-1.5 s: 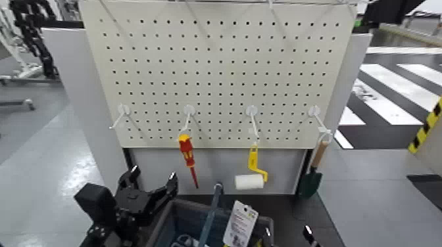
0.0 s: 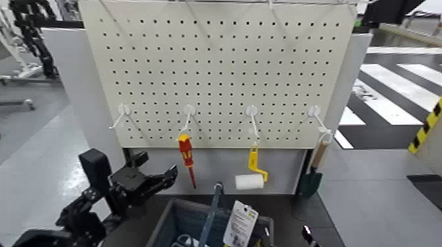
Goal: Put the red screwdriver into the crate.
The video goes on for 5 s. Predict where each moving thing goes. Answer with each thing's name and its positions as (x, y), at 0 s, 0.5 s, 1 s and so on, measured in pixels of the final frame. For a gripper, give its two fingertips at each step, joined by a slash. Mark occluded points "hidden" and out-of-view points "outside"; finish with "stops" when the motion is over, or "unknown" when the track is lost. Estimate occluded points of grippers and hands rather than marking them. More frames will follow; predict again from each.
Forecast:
red screwdriver: (187, 156) (187, 156) (187, 156) (187, 156) (188, 156) (186, 157) (184, 156) (188, 159) (186, 174) (183, 190) (188, 206)
robot's left gripper: (147, 158)/(175, 170) (163, 150)/(186, 166) (174, 149)/(194, 165) (186, 149)/(198, 159) (192, 153)/(196, 156) (193, 152)/(197, 156) (189, 153)/(193, 156) (195, 154)/(200, 157) (190, 168)/(195, 171) (186, 185)/(190, 188) (193, 206)/(197, 208)

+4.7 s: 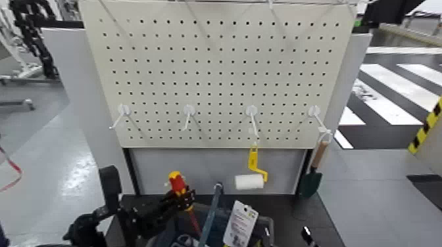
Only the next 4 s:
red screwdriver: (182, 196) (193, 212) (196, 218) (199, 224) (192, 231) (184, 237) (182, 240) stops
robot's left gripper: (188, 192)/(192, 195) (198, 211)/(202, 214) (202, 224)/(206, 226) (197, 223)/(208, 228) (184, 209)/(202, 218) (161, 187)/(186, 198) (131, 191)/(166, 197) (122, 207)/(160, 210) (123, 216)/(164, 219)

